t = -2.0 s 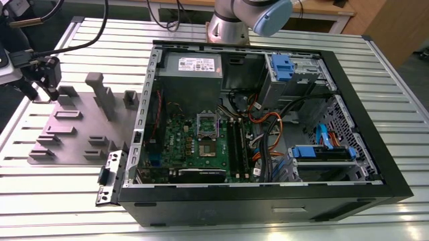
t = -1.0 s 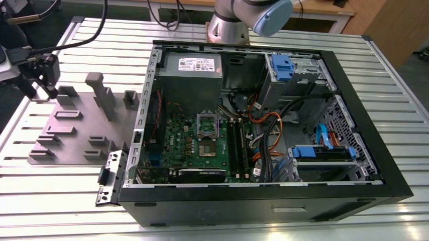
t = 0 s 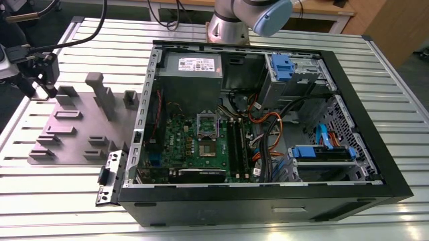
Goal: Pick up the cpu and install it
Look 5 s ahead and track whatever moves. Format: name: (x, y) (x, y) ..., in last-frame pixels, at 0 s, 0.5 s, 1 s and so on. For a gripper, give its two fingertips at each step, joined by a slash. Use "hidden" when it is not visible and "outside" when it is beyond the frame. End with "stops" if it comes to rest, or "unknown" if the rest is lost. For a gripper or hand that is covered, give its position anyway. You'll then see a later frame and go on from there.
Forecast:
square silver CPU chip: (41, 94) (40, 93) (39, 92) (39, 92) (38, 91) (38, 91) (37, 90) (37, 89) stops
gripper: (56, 100)/(37, 99) (55, 99)/(37, 99) (55, 98)/(36, 98) (54, 98)/(35, 97) (54, 97)/(35, 97) (53, 97)/(34, 97) (53, 96)/(34, 96) (52, 95)/(33, 95) stops

